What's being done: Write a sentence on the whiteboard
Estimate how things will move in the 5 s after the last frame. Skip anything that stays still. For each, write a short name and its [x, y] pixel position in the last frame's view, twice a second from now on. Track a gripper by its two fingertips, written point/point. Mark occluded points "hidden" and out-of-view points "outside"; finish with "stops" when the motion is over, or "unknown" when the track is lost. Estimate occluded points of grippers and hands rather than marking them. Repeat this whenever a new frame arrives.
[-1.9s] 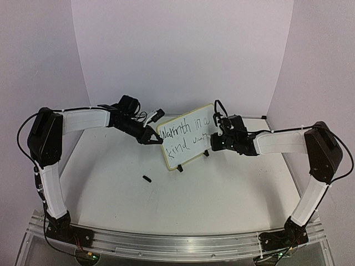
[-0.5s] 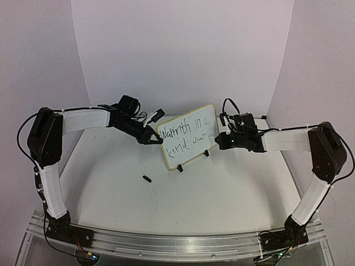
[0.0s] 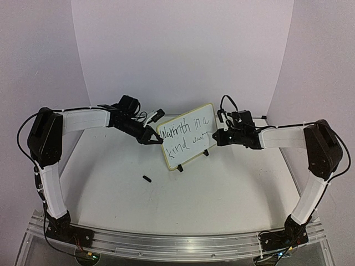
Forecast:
white marker pen: [218, 136] [217, 137] [219, 138] [219, 132] [219, 133] [219, 137] [221, 137] [222, 137] [222, 137] [226, 135] [231, 132]
left gripper: [162, 143]/[163, 140] [162, 143]/[163, 140] [162, 143]/[163, 140] [162, 143]/[163, 140] [162, 143]/[163, 140] [162, 143]/[163, 140] [162, 143]/[163, 140] [162, 143]/[163, 140] [162, 143]/[163, 140] [162, 148]/[162, 145] [161, 154]/[162, 151]
right gripper: [212, 137]/[213, 134] [212, 139]/[212, 136] [213, 139]/[214, 136] [214, 133]/[214, 130] [214, 134]/[214, 131] [214, 138]/[215, 135] [216, 138]/[217, 135] [217, 138]/[218, 135] [218, 138]/[219, 135] [222, 136]/[223, 133] [227, 133]/[227, 130]

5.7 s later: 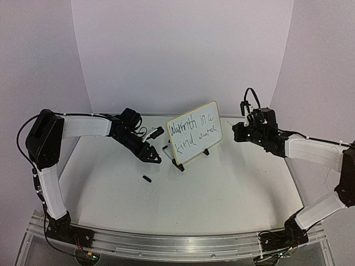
white marker pen: [237, 129] [238, 127] [236, 130] [236, 131] [237, 130] [238, 131] [238, 132] [239, 132] [239, 133] [233, 138] [214, 147]
black marker cap: [147, 178] [147, 178] [147, 178] [147, 179] [145, 181] [143, 184] [141, 186] [139, 187] [139, 188] [142, 185] [155, 178]
left gripper: [160, 162]/[161, 160] [155, 163]/[156, 160] [154, 171]/[155, 168] [155, 177]/[156, 174] [154, 182]/[155, 179] [149, 185]/[150, 182] [144, 187]/[146, 184] [141, 189]/[142, 187] [139, 192]/[140, 188] [141, 189]/[143, 185] [152, 183]/[153, 179]
right gripper: [232, 129]/[234, 126] [233, 128]/[235, 125] [232, 130]/[233, 127] [232, 131]/[233, 128] [233, 130]/[234, 128] [233, 132]/[234, 129] [233, 132]/[234, 129] [234, 132]/[235, 129] [234, 133]/[235, 130] [229, 139]/[229, 136] [212, 149]/[211, 146]

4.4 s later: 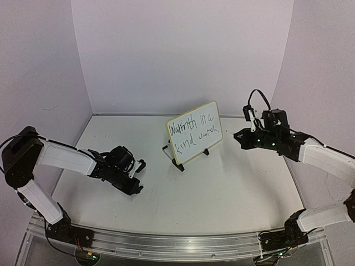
white marker pen: [239, 136] [217, 142] [204, 160] [201, 172] [199, 176] [197, 177] [196, 177] [194, 178] [194, 180] stops
black marker cap: [139, 188] [150, 176] [170, 185] [174, 187] [175, 187] [176, 187] [177, 186] [178, 186] [181, 187] stops
left gripper: [139, 192]/[140, 188] [147, 181]/[149, 177] [165, 190]/[167, 186] [168, 192]/[170, 188] [169, 192]/[171, 188] [170, 192]/[172, 188] [171, 191]/[174, 187] [173, 191]/[175, 187] [175, 192]/[178, 188] [177, 192]/[179, 188] [178, 193]/[180, 189]
right gripper: [234, 137]/[234, 134] [215, 145]/[215, 141] [204, 163]/[203, 159] [203, 174]/[201, 171] [201, 178]/[199, 175] [199, 178]/[197, 176] [198, 178]/[195, 176] [196, 180]/[193, 177] [195, 182]/[192, 179] stops

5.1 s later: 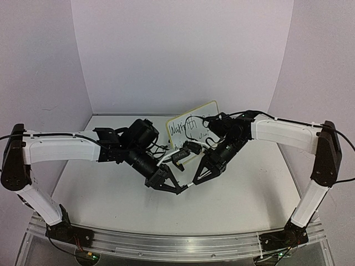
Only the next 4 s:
white marker pen: [195, 181] [194, 178] [193, 178] [176, 198] [175, 208] stops
black marker cap: [184, 188] [183, 185] [182, 182] [165, 200] [160, 207] stops
left gripper: [178, 193]/[180, 189] [178, 190]/[180, 186] [155, 145]/[155, 142] [133, 140]/[133, 137] [128, 143]/[129, 140] [117, 141]/[118, 137] [98, 138]/[97, 129] [88, 151]/[85, 137] [87, 158]/[83, 143]
right gripper: [195, 184]/[193, 181] [194, 181]/[192, 178] [193, 181]/[191, 178] [177, 200]/[175, 197] [178, 207]/[176, 204] [208, 189]/[201, 182] [246, 157]/[248, 142] [257, 164]/[260, 149] [257, 164]/[260, 149]

